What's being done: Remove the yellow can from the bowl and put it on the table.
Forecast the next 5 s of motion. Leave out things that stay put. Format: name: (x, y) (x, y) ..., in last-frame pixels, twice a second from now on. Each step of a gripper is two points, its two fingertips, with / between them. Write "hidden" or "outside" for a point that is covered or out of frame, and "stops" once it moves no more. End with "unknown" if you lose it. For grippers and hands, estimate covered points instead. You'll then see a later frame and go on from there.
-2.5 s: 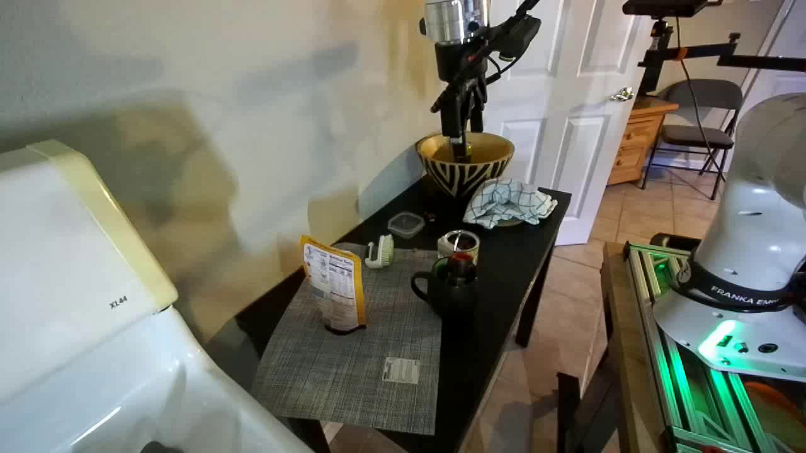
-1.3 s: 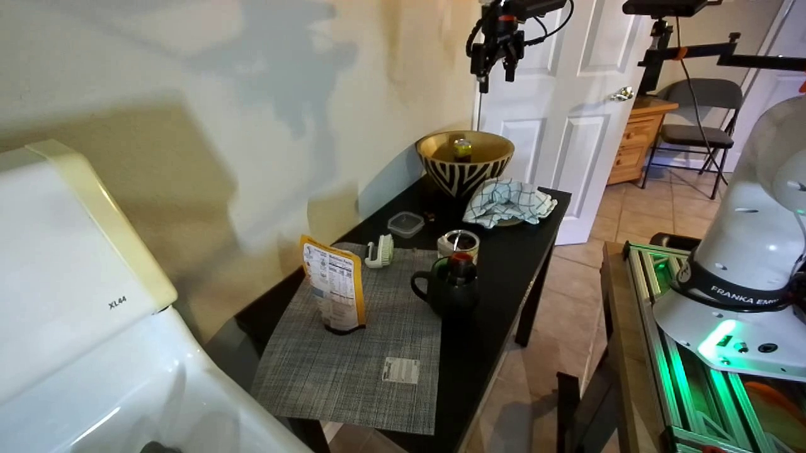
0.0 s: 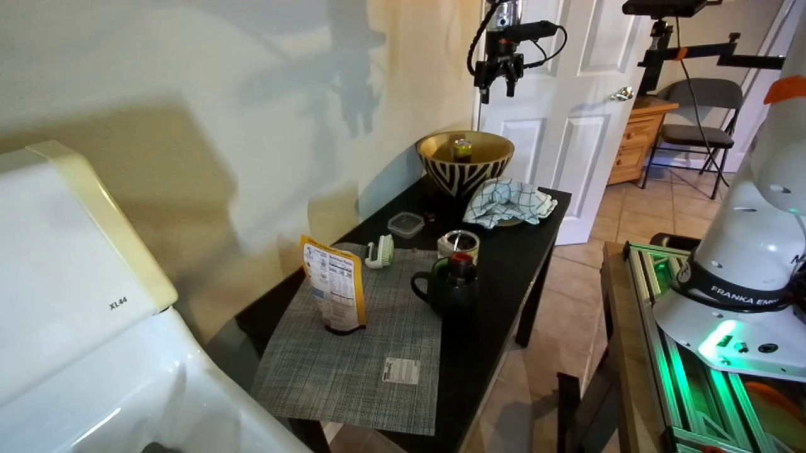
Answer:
yellow can: (462, 159) (462, 159) (462, 159) (462, 159) (462, 159) (462, 159) (463, 156) (468, 137) (465, 132) (461, 128) (445, 148)
gripper: (509, 98)/(486, 104) (494, 111)/(474, 119) (496, 112)/(481, 122) (489, 120)/(475, 129) (475, 136)/(462, 145) (470, 142)/(458, 150) (468, 147)/(460, 153) (473, 123)/(466, 130) (476, 93)/(472, 104) (463, 103)/(467, 115) (444, 127)/(451, 139)

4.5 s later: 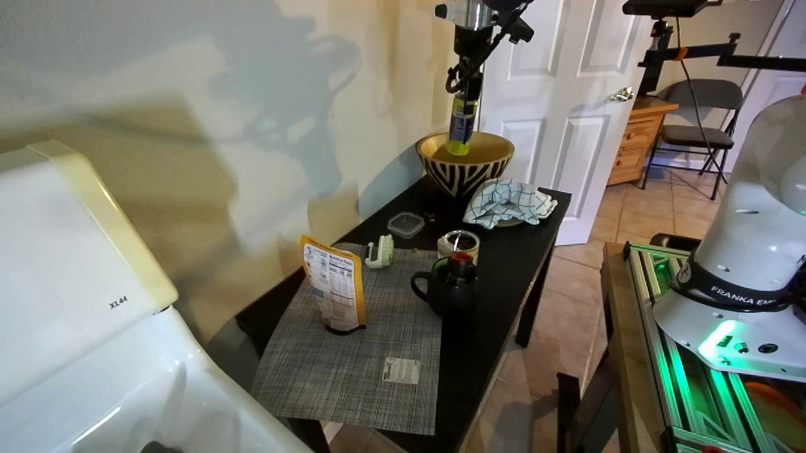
yellow can: (462, 127) (446, 147) (432, 162) (431, 170) (431, 179) (433, 185) (430, 184) (425, 184) (411, 191) (403, 195) (401, 196)
gripper: (463, 102)/(467, 114) (445, 125)/(452, 137) (431, 142)/(438, 152) (426, 149)/(434, 159) (428, 162)/(437, 170) (428, 168)/(438, 175) (424, 165)/(434, 172) (423, 166)/(433, 173) (408, 177)/(417, 186) (400, 177)/(407, 187) (399, 177)/(407, 188)

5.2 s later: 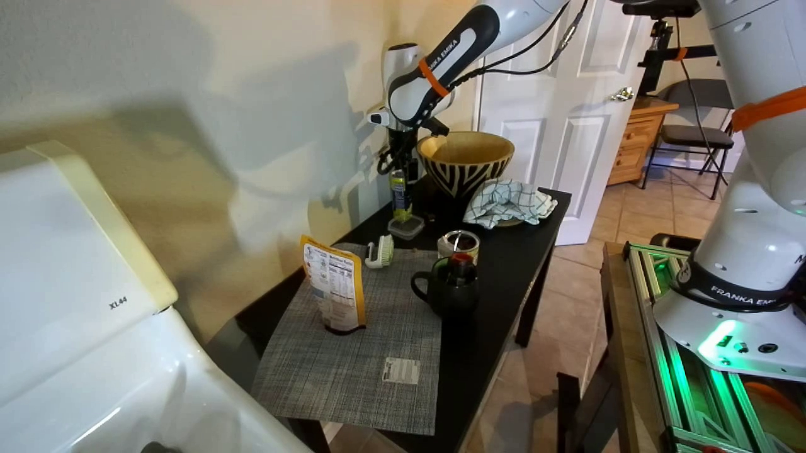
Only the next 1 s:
gripper: (399, 176)/(408, 190) (412, 164)/(421, 179) (456, 157)/(458, 170)

